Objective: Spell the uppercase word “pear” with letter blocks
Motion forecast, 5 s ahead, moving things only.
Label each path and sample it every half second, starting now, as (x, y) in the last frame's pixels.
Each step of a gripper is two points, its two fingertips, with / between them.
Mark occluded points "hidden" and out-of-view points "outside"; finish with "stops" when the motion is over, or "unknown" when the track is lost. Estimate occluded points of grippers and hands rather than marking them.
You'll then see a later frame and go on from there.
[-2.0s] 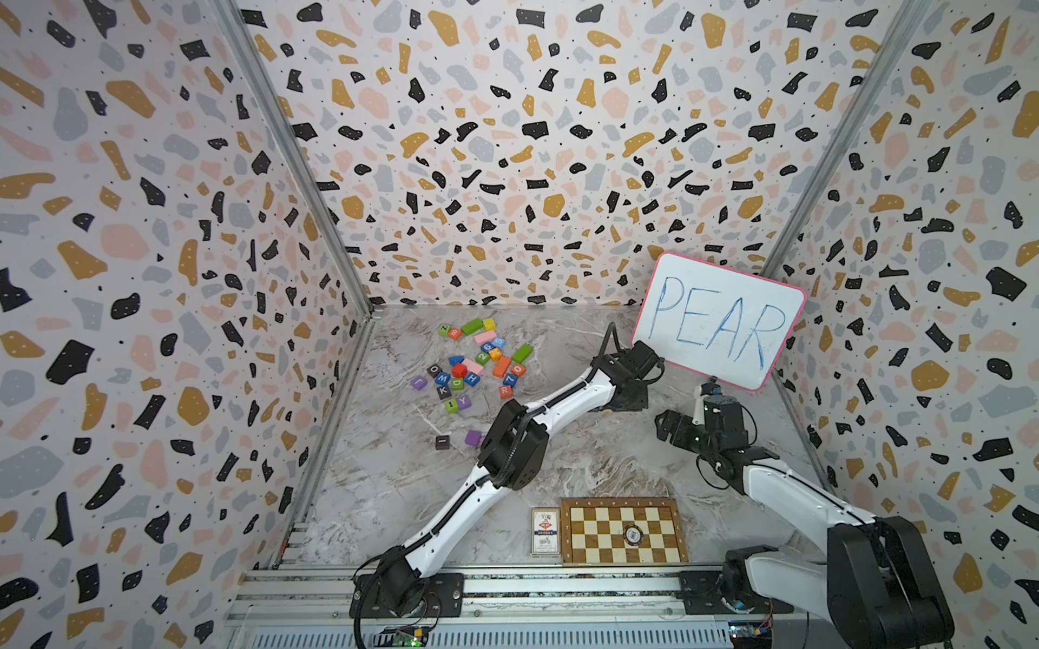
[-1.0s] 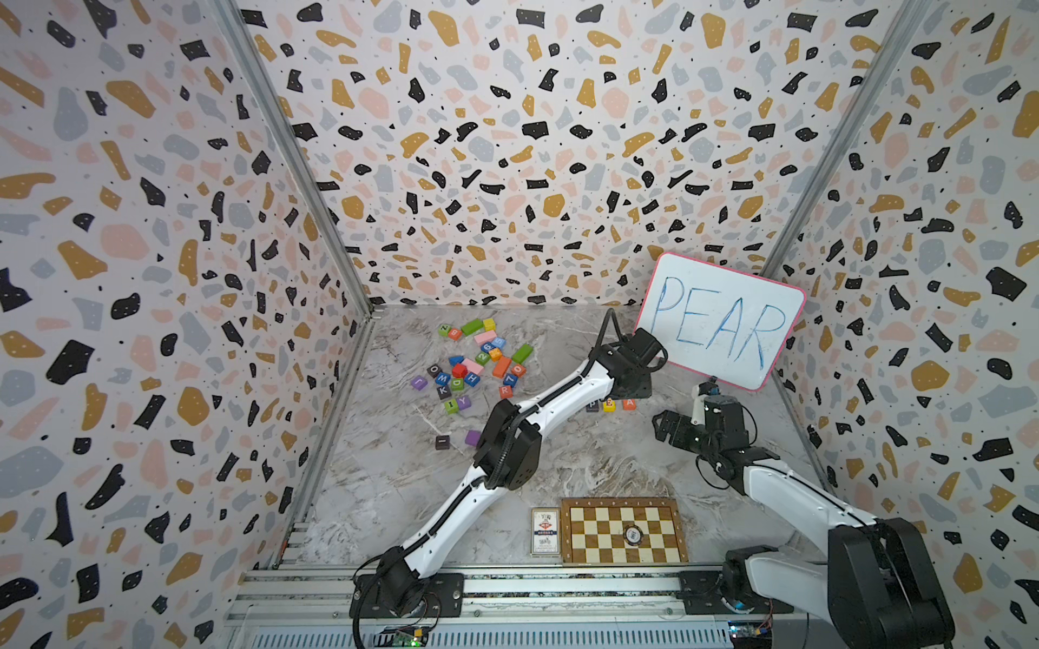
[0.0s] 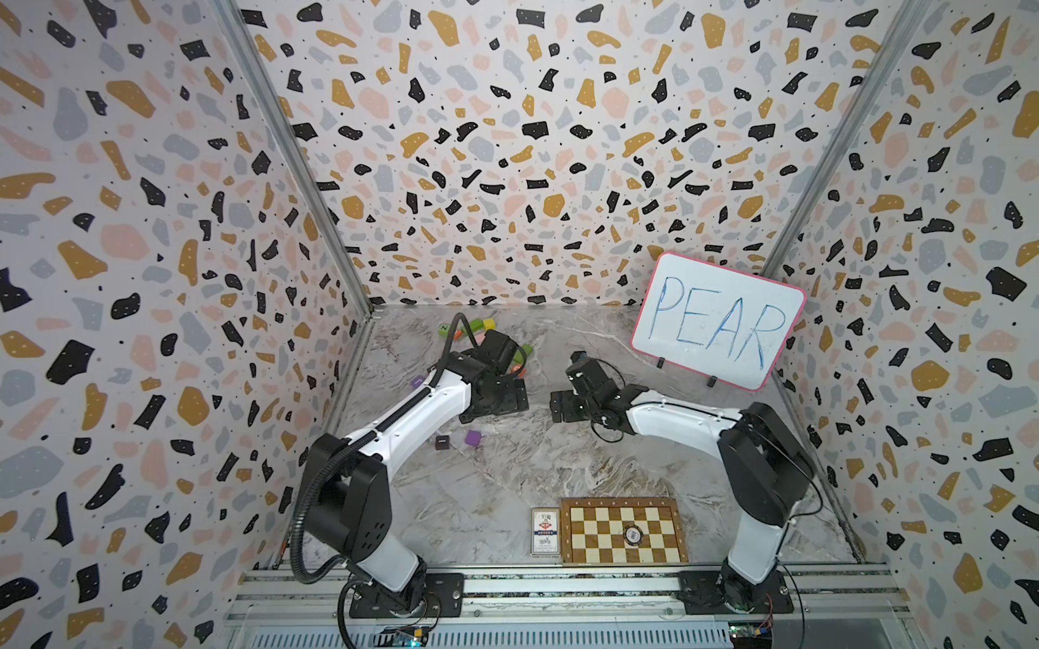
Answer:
robot's left gripper: (479, 412)/(520, 404) (450, 425)/(490, 412) (447, 426)/(486, 410) (451, 422)/(489, 406) (458, 423)/(495, 406) (458, 421)/(495, 404) (457, 417)/(493, 399) stops
robot's right gripper: (552, 405)/(586, 401) (517, 404)/(549, 398) (502, 395)/(533, 388) (499, 397)/(530, 390) (497, 399)/(527, 392) (497, 399)/(527, 393) (497, 398)/(527, 391) (490, 388)/(520, 382) (493, 391)/(516, 386) (500, 391)/(514, 387) (504, 390)/(515, 387)

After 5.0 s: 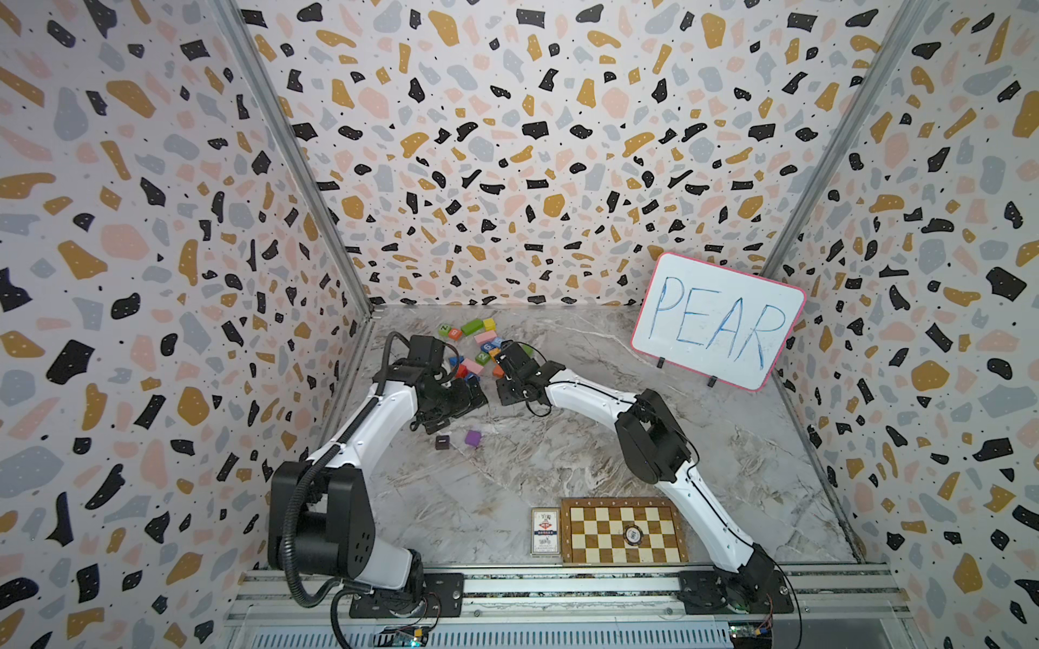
robot's left gripper: (451, 421)/(485, 402) (451, 425)/(486, 405) (451, 424)/(486, 404) (472, 421)/(505, 404) (524, 416)/(558, 405) stops
robot's right gripper: (504, 390)/(515, 387) (512, 399)/(525, 395) (515, 399)/(526, 395) (545, 393)/(556, 389) (635, 388)/(647, 388) (644, 390)/(656, 391) (643, 399)/(654, 400) stops

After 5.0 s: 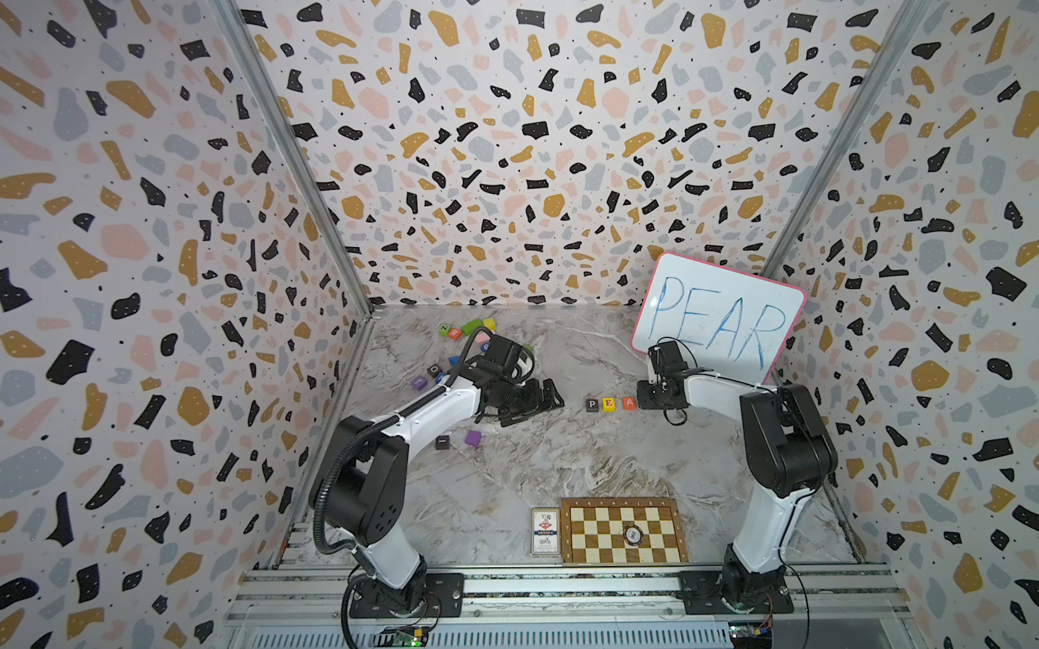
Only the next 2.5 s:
robot's left gripper: (530, 417)/(563, 405) (528, 415)/(561, 404) (427, 404)/(468, 402) (416, 400)/(453, 398) (405, 403)/(444, 399) (411, 409)/(450, 406)
robot's right gripper: (642, 399)/(654, 399) (640, 398)/(660, 398) (663, 389)/(695, 386) (677, 404)/(719, 401) (673, 399)/(714, 395) (673, 398)/(713, 394)

